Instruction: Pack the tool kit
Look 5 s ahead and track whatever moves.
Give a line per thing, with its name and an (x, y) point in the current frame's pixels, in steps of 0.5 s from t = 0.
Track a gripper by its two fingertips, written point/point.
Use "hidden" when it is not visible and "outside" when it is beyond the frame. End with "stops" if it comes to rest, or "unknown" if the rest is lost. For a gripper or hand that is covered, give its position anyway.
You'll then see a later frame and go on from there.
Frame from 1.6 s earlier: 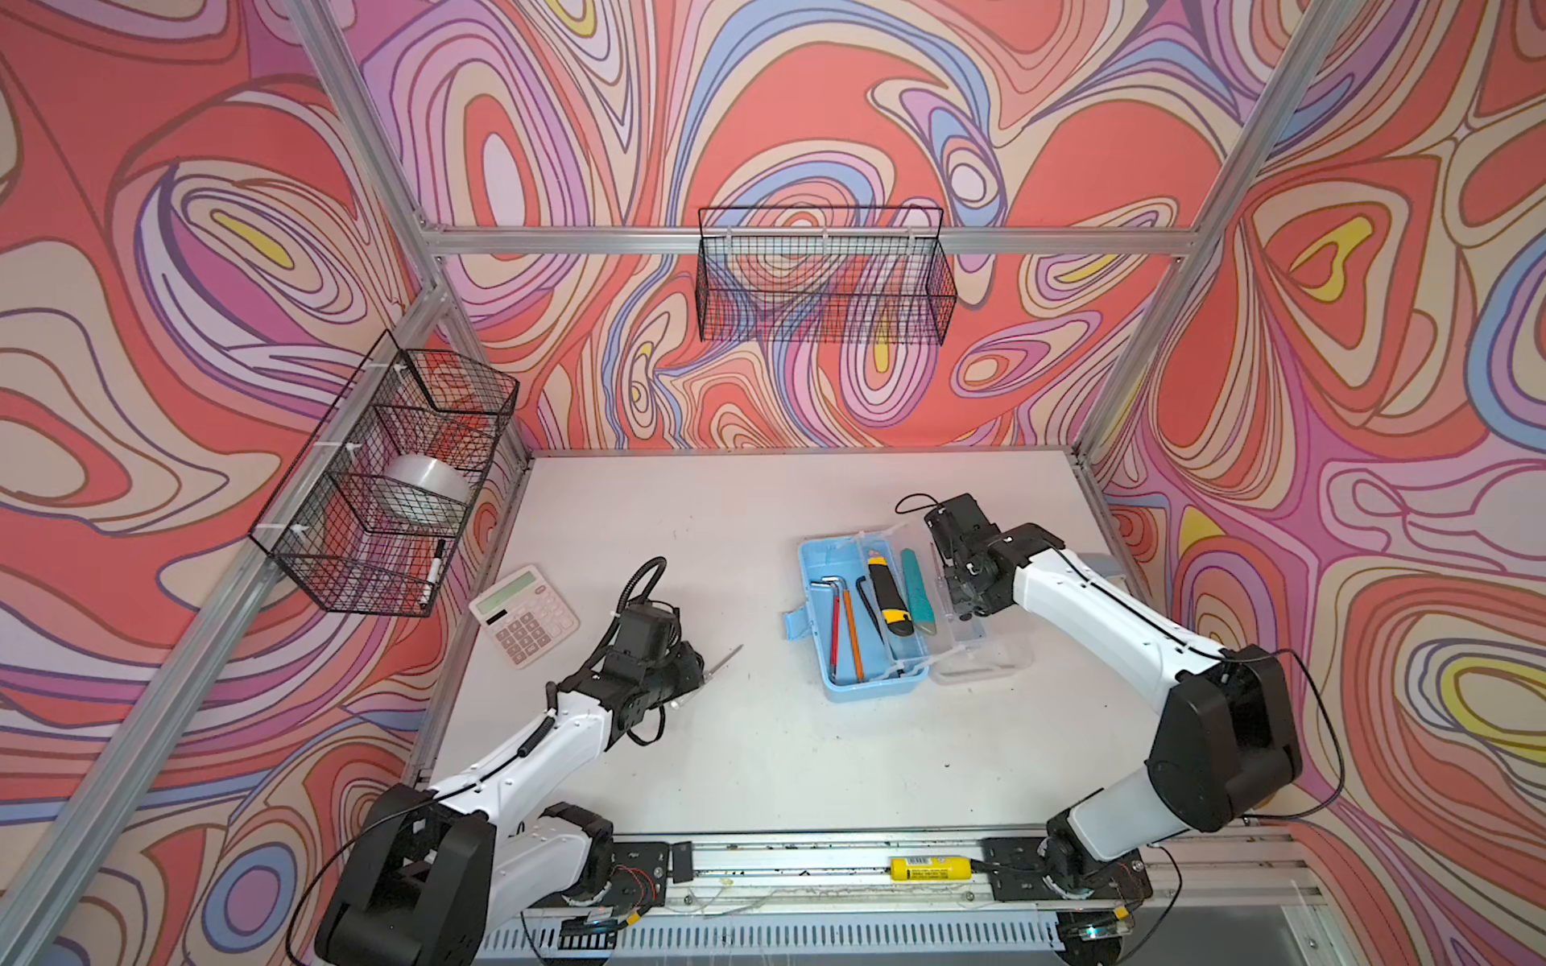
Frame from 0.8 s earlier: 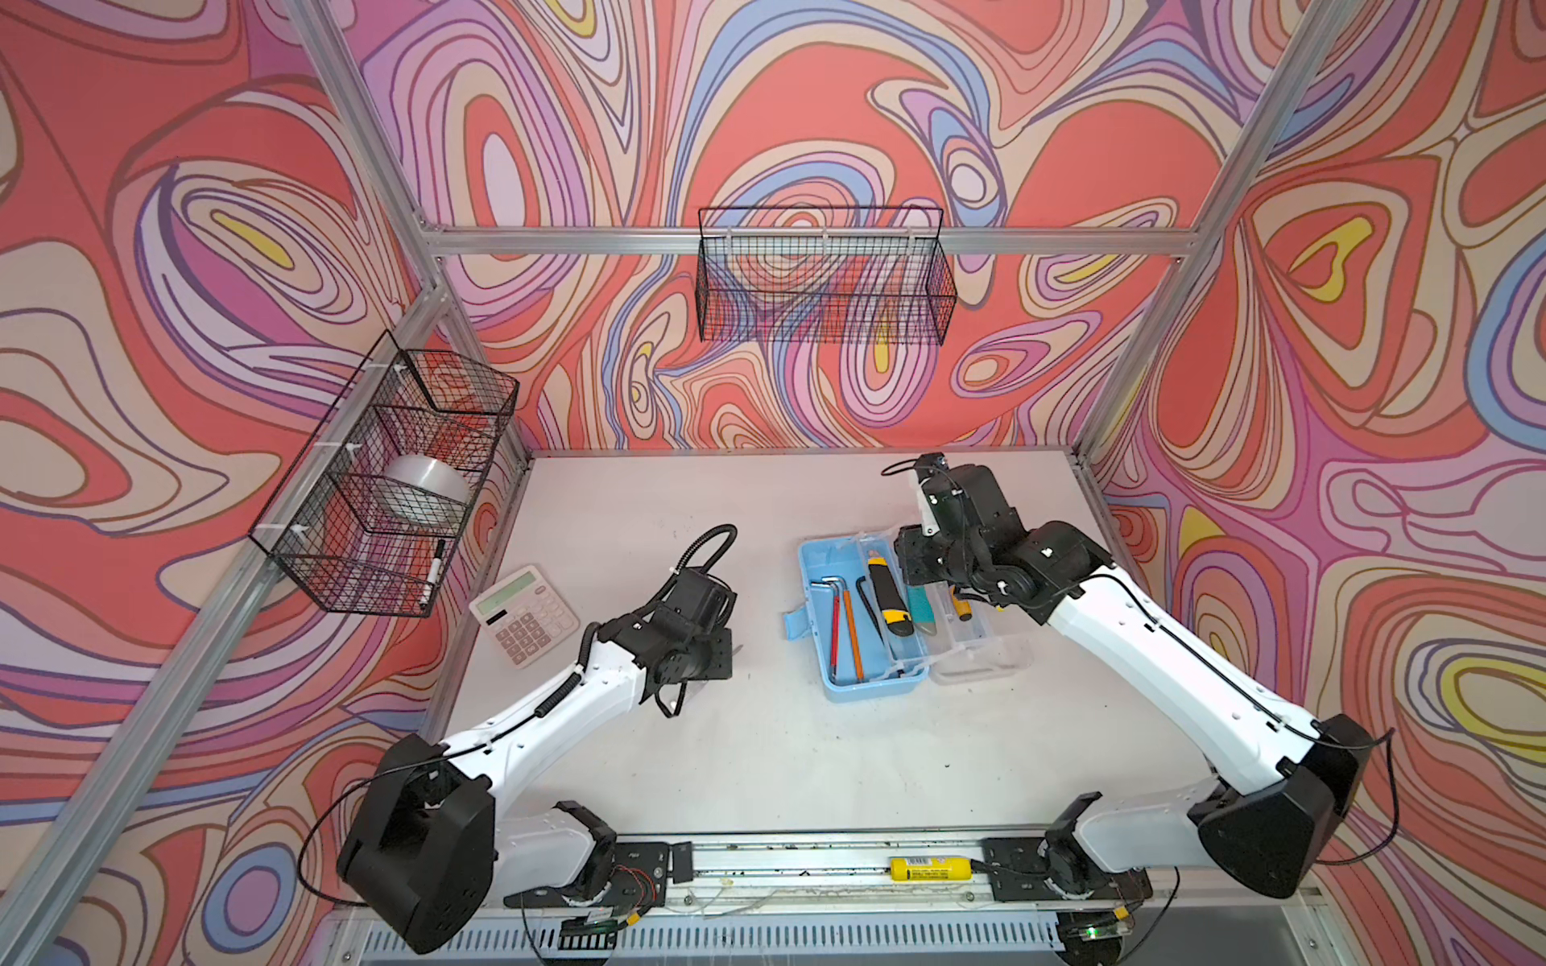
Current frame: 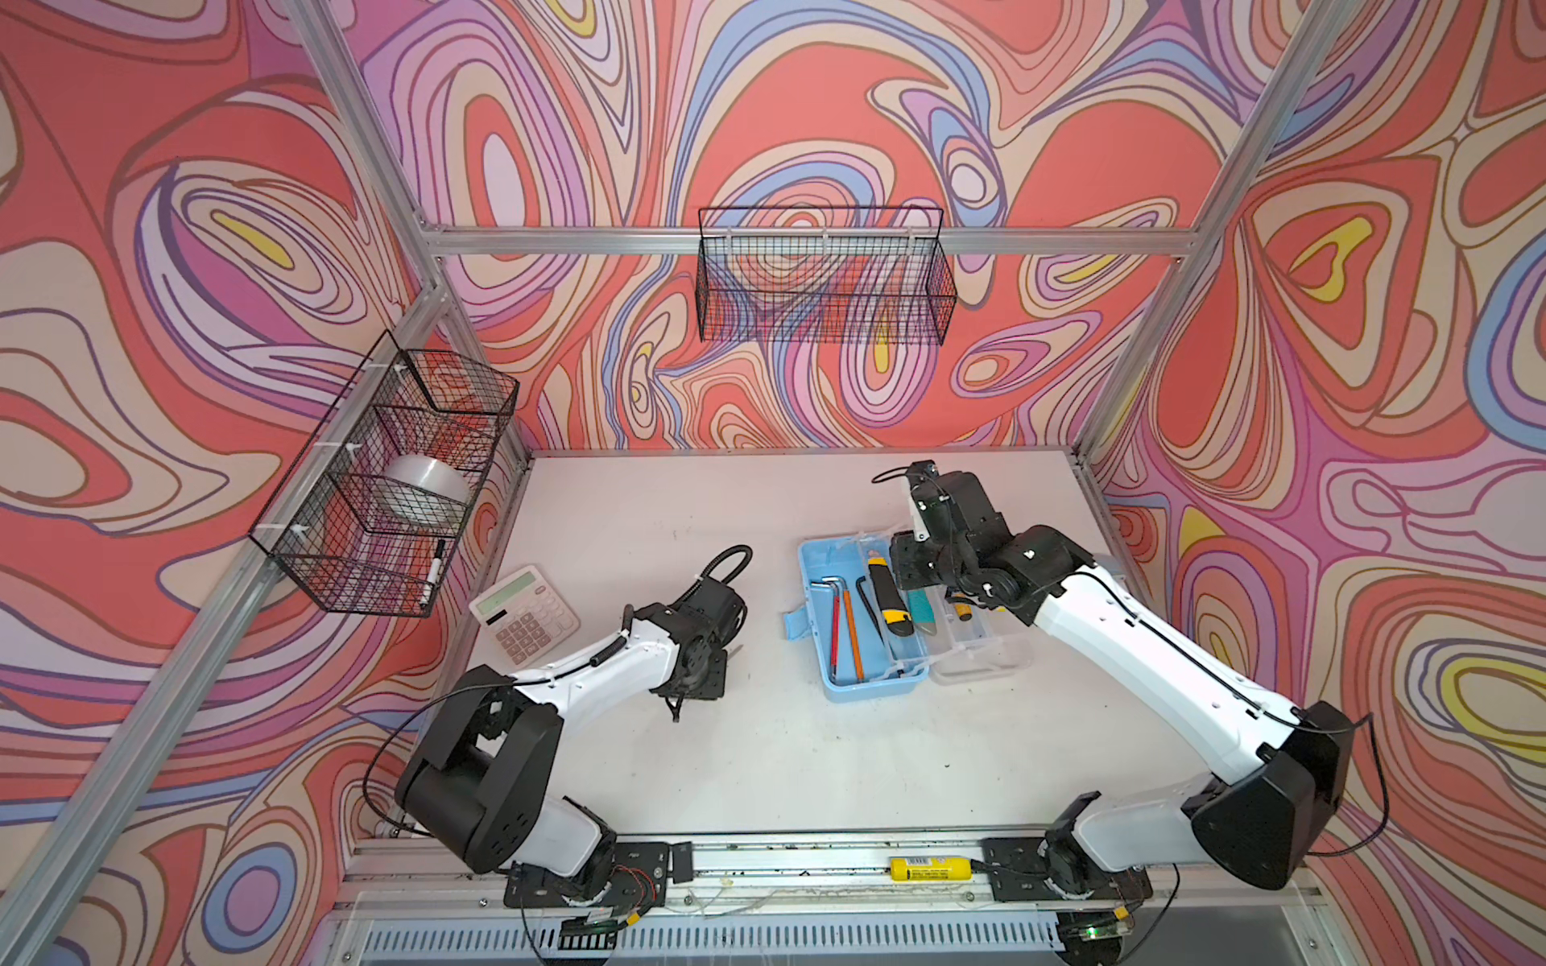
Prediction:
thin clear-handled screwdriver: (705, 679) (705, 682) (705, 686) (707, 680) (768, 613) (905, 555) (962, 549) (975, 554) (979, 562) stops
robot's left gripper: (681, 682)/(706, 684) (692, 688)/(712, 689) (705, 686)/(709, 686) (708, 676)/(712, 676) (758, 636)/(762, 635) (911, 580)/(915, 579) (972, 573)/(976, 572) (986, 575)/(990, 573) (986, 577)/(996, 572) (966, 578)/(983, 573) (786, 560)/(811, 557)
robot's right gripper: (892, 551)/(912, 548) (894, 554)/(914, 551) (897, 556)/(917, 553) (898, 553)/(918, 550) (930, 529)/(949, 529) (973, 513)/(992, 516) (993, 510)/(1012, 514) (993, 511)/(1012, 515) (993, 515)/(1014, 519) (987, 520)/(1008, 523) (957, 560)/(983, 563)

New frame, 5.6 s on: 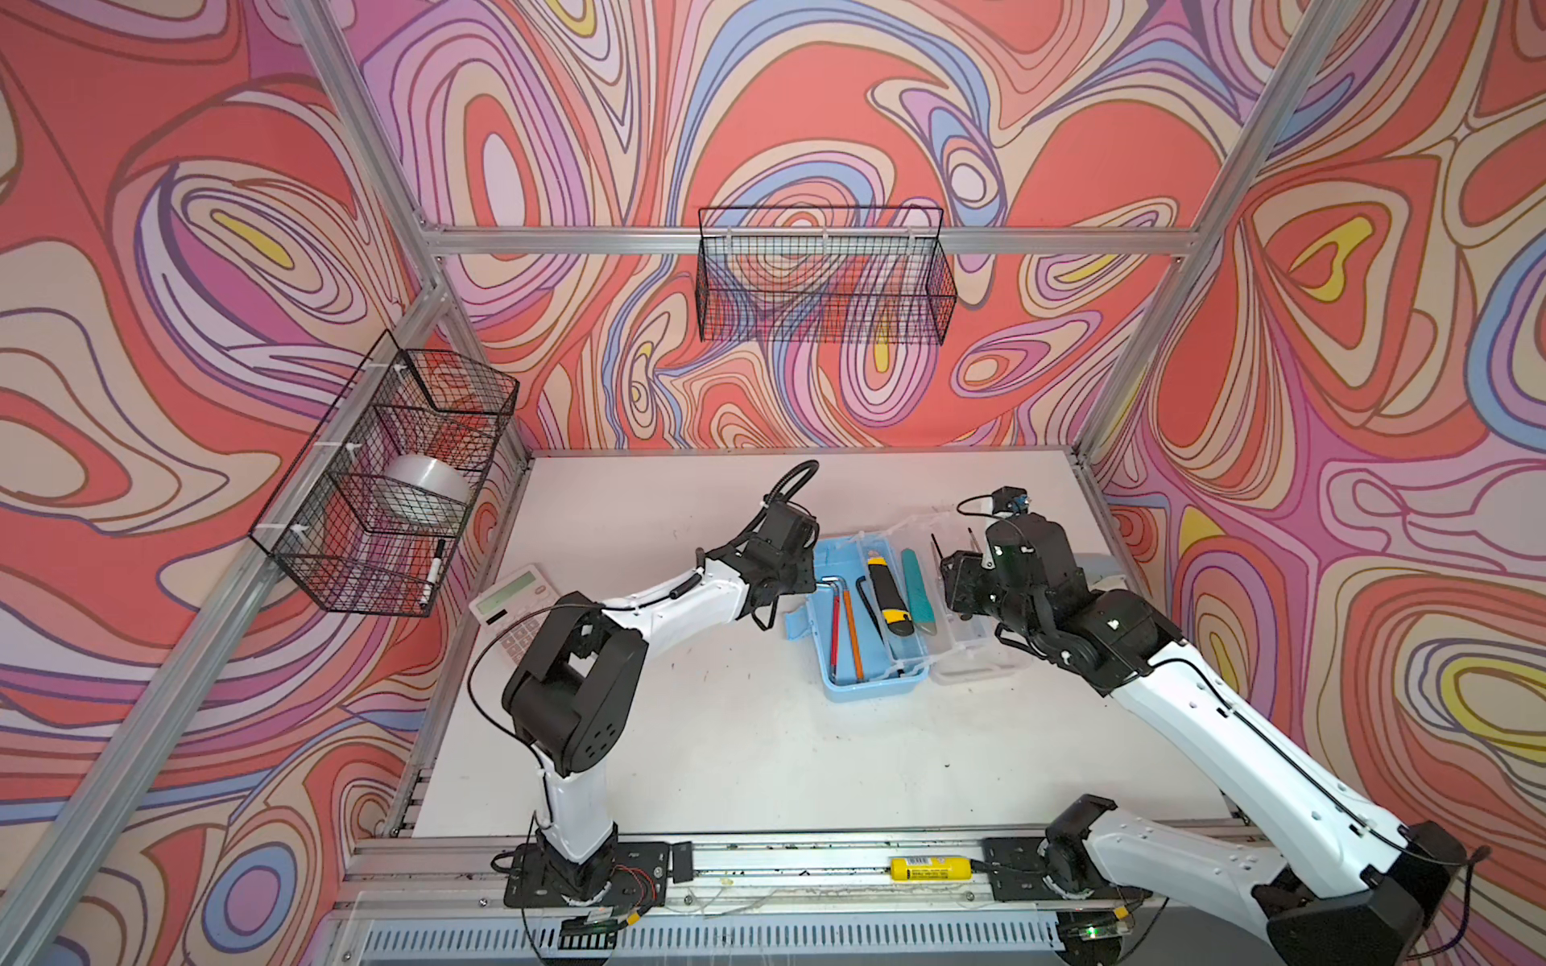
blue toolbox with clear lid: (906, 609) (906, 609) (906, 609) (875, 612) (844, 612) (838, 611) (838, 611) (838, 611) (844, 608) (839, 603) (823, 599)
thin clear-handled screwdriver: (978, 568) hidden hidden (952, 587) (930, 581) (923, 580) (923, 580) (923, 580) (925, 577) (907, 571) (868, 565)
robot's left gripper: (783, 568)/(808, 567) (802, 560)/(817, 559) (802, 566)/(810, 566) (791, 566)/(793, 566) (733, 572)/(736, 571) (732, 572)/(735, 572) (733, 573)/(736, 572) (735, 572)/(738, 571) (742, 572)/(745, 571) stops
robot's right gripper: (943, 564)/(968, 567) (931, 563)/(955, 566) (931, 566)/(955, 569) (936, 568)/(960, 571) (986, 576)/(1007, 584) (967, 655)/(985, 663) (945, 651)/(961, 658) (942, 656)/(950, 660) (954, 654)/(955, 655) (964, 628)/(965, 628) (912, 593)/(913, 593)

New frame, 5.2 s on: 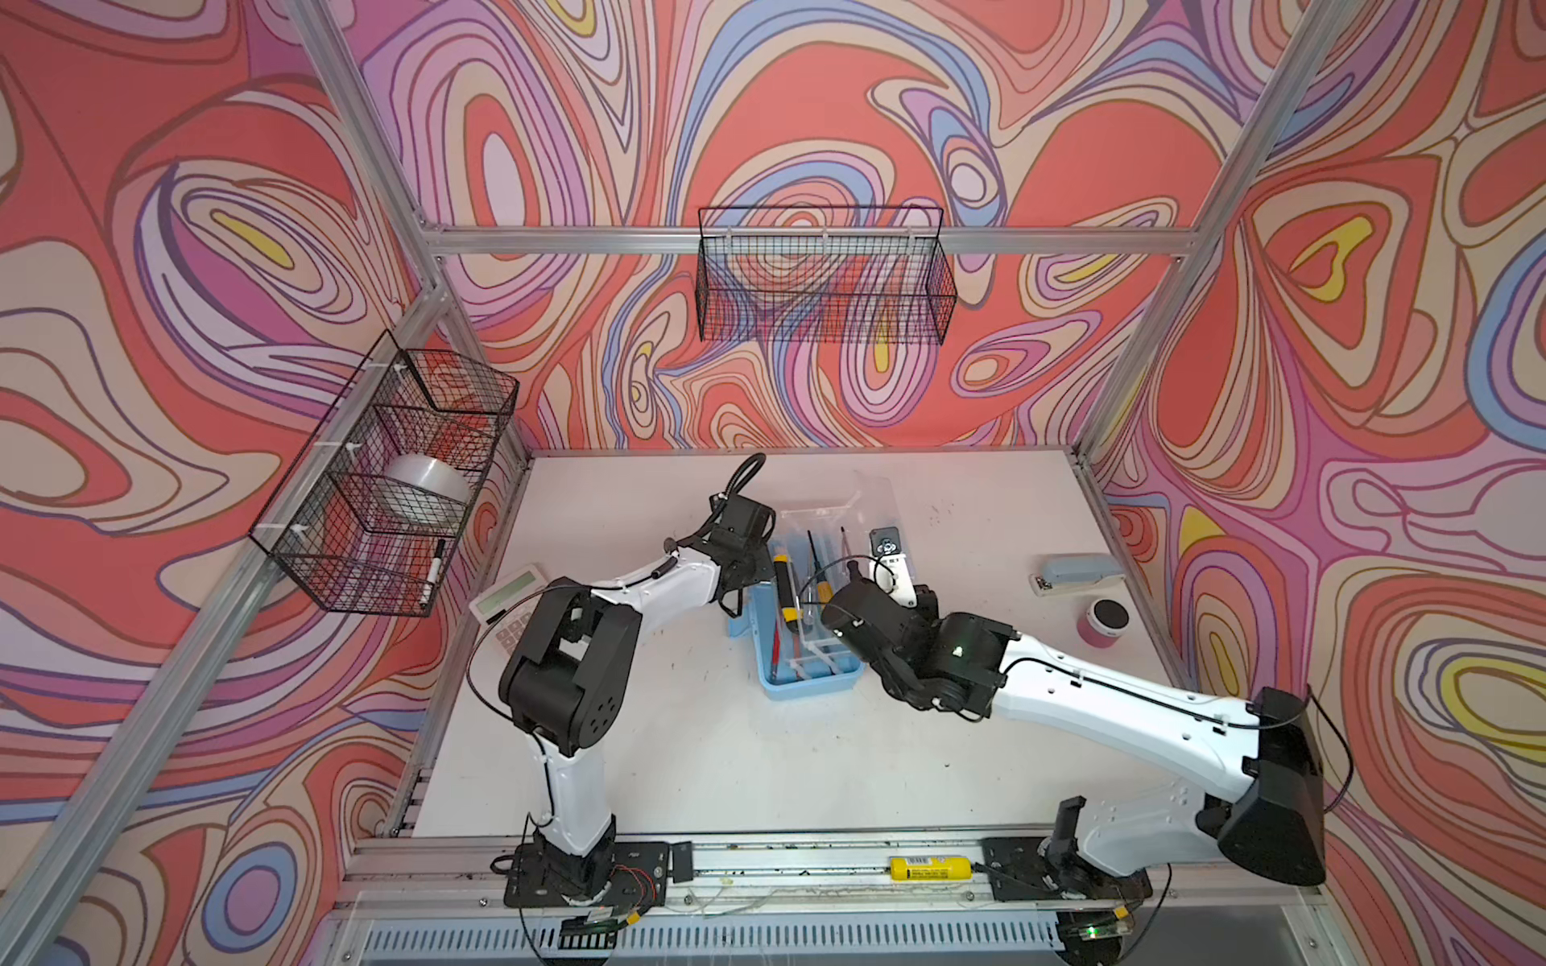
robot's left gripper: (752, 565)/(754, 565) (768, 569)/(771, 568) (759, 571)/(776, 566) (725, 551)/(757, 542) (722, 598)/(754, 590) (724, 626)/(746, 618) (737, 638)/(751, 629) (749, 635)/(757, 628) stops
robot's right gripper: (880, 588)/(882, 588) (779, 624)/(797, 618) (785, 602)/(806, 597) (795, 595)/(814, 591) stops

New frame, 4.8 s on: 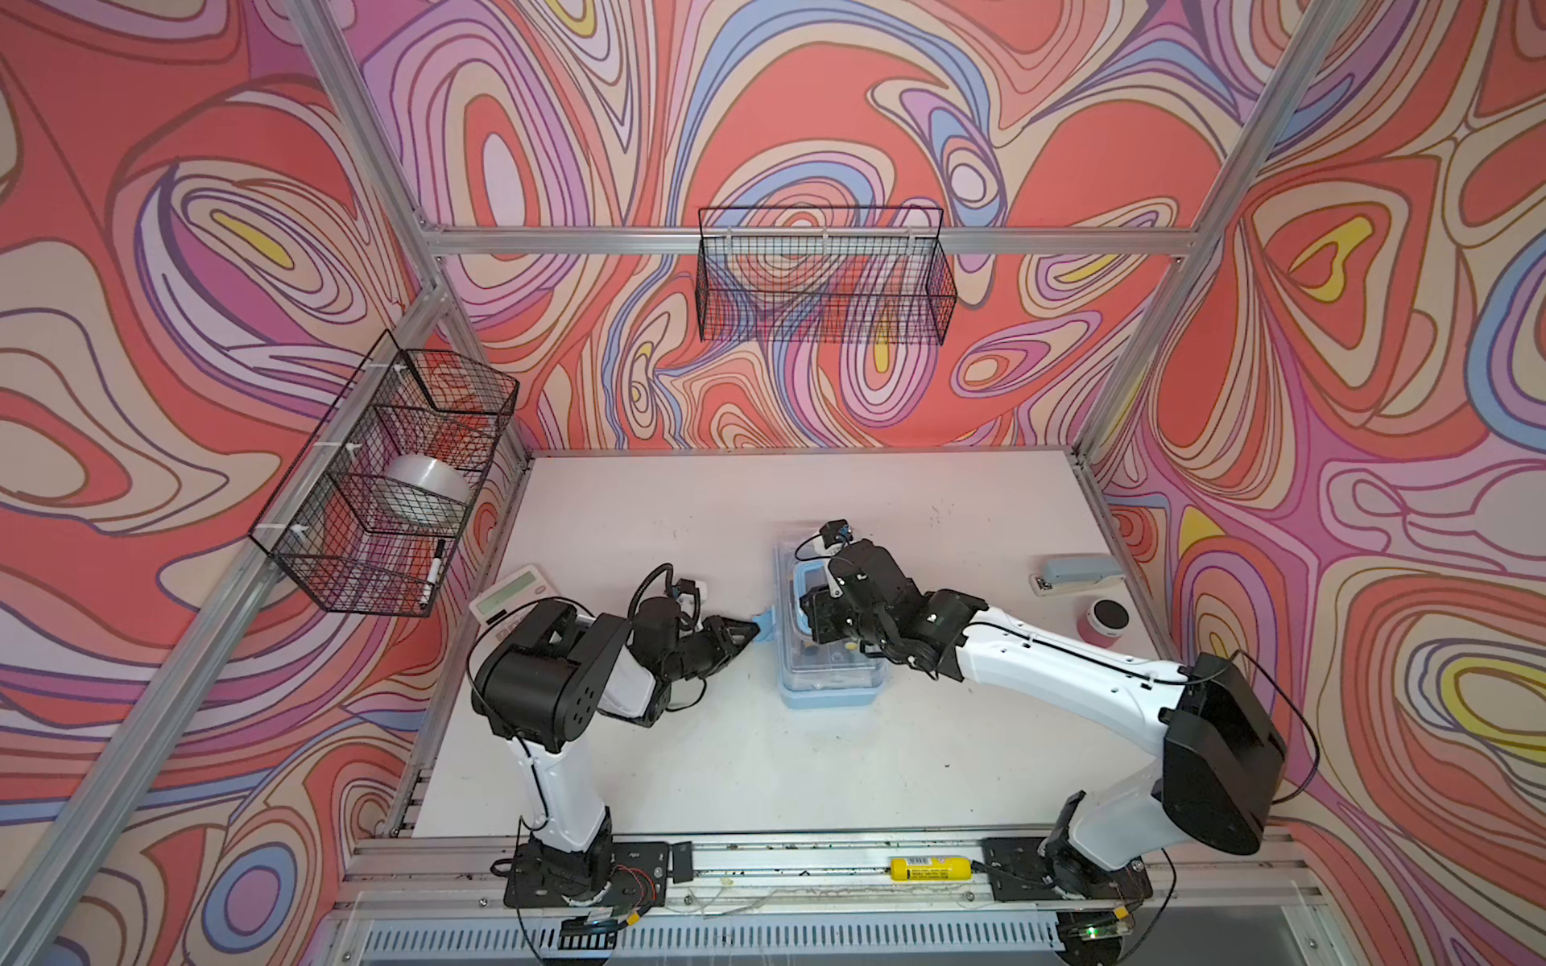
robot's left gripper: (753, 634)/(758, 630) (754, 631)/(758, 627) (756, 630)/(759, 627) (755, 628)/(756, 627) (747, 623)/(749, 622) (749, 598)/(755, 594) (737, 614)/(752, 608) (717, 668)/(752, 669) (737, 651)/(771, 657) (751, 650)/(783, 657) (751, 639)/(784, 644)

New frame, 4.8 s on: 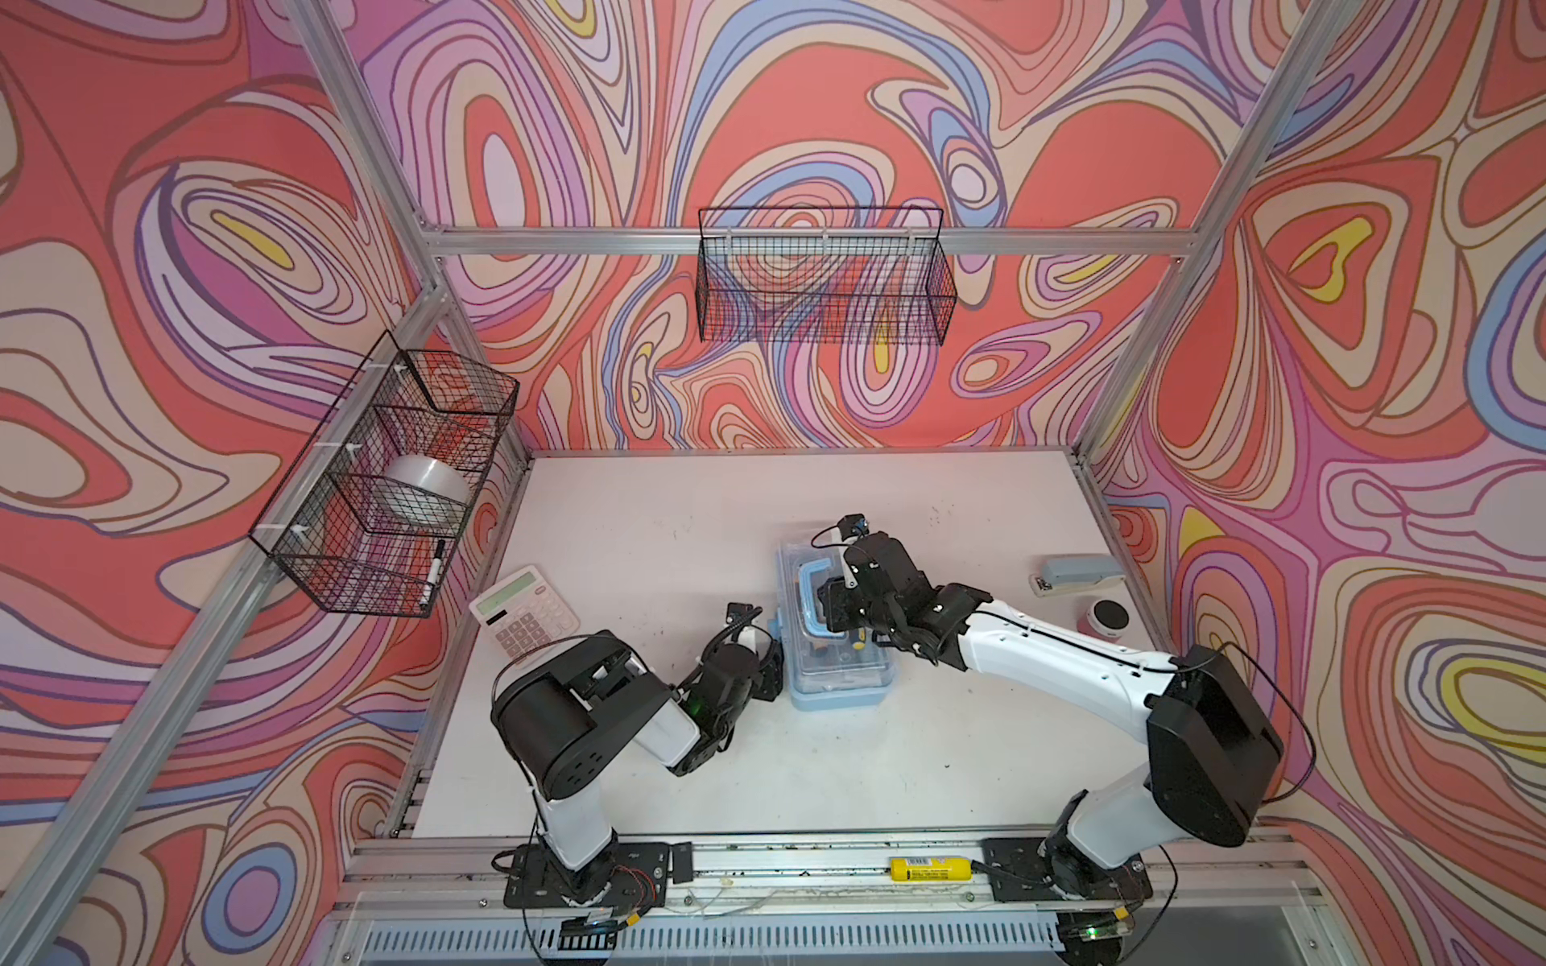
robot's left gripper: (752, 642)/(785, 648) (745, 638)/(779, 642) (734, 631)/(768, 633) (734, 618)/(768, 620) (740, 616)/(771, 616) (748, 609)/(775, 609) (761, 603)/(782, 603) (772, 606)/(785, 606) (779, 610)/(790, 610) stops

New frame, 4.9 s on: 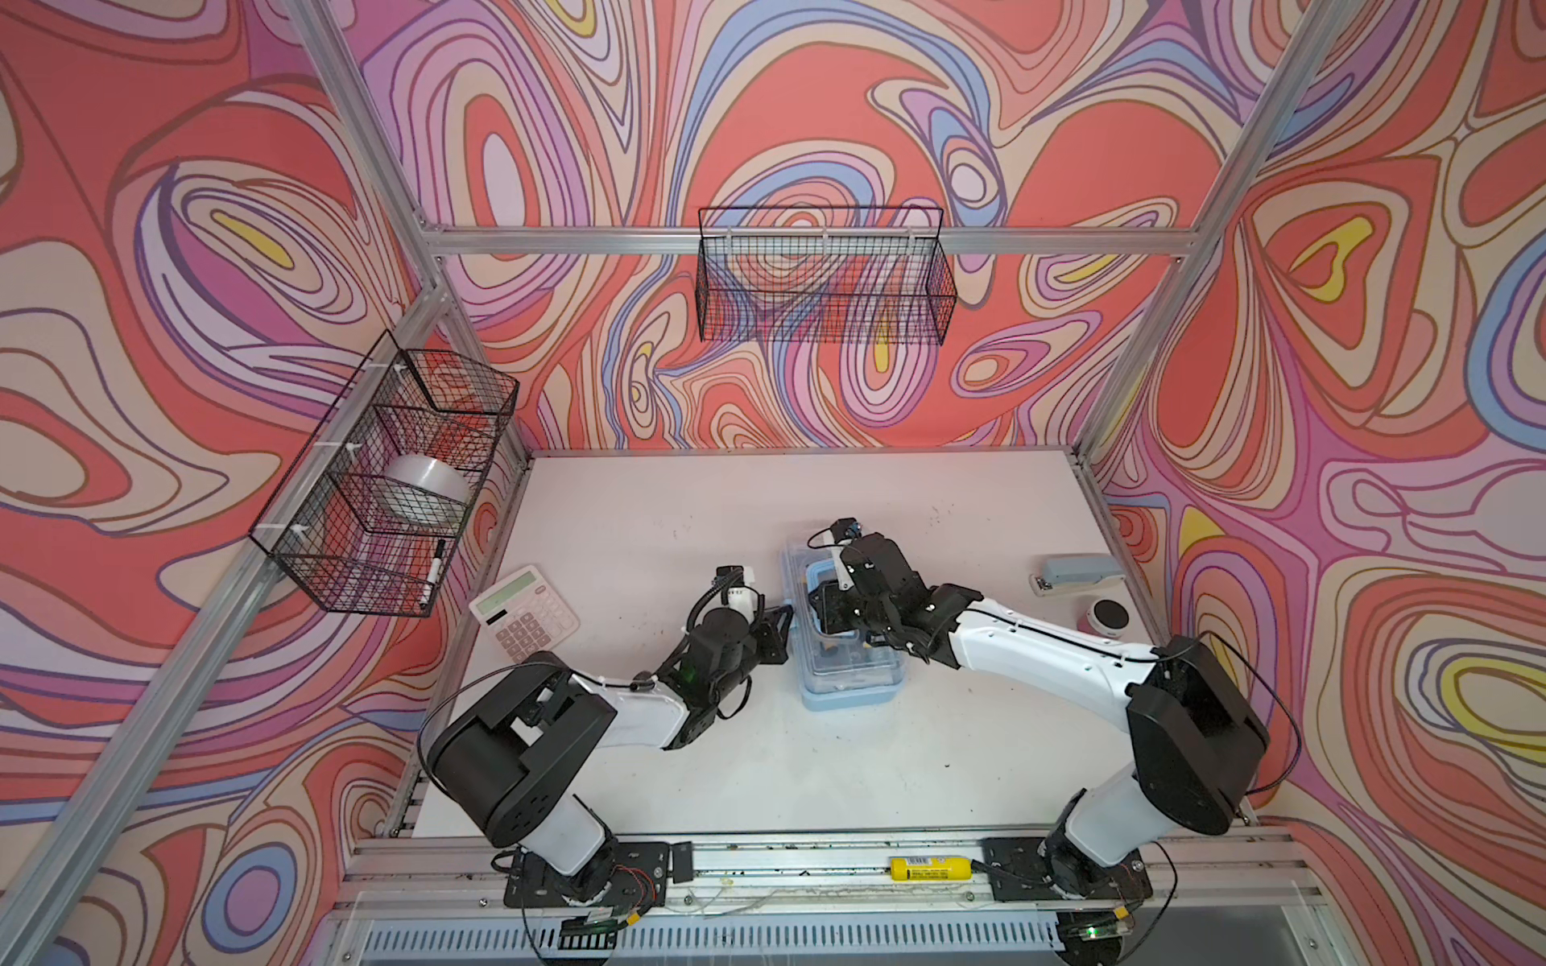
robot's left gripper: (784, 611)/(793, 611) (783, 614)/(793, 613) (783, 617)/(796, 615) (783, 616)/(794, 612) (785, 604)/(795, 599) (786, 603)/(794, 597) (778, 601)/(788, 593) (752, 613)/(778, 591) (736, 574)/(774, 554) (678, 552)/(735, 542) (577, 588)/(639, 577)
robot's right gripper: (810, 598)/(819, 597) (857, 563)/(872, 563) (898, 590)/(912, 595) (885, 599)/(896, 606) (882, 591)/(890, 599) (881, 591)/(886, 599) (875, 590)/(879, 598) (872, 604)/(882, 613) (908, 571)/(941, 593) (939, 544)/(992, 560) (940, 553)/(993, 565)

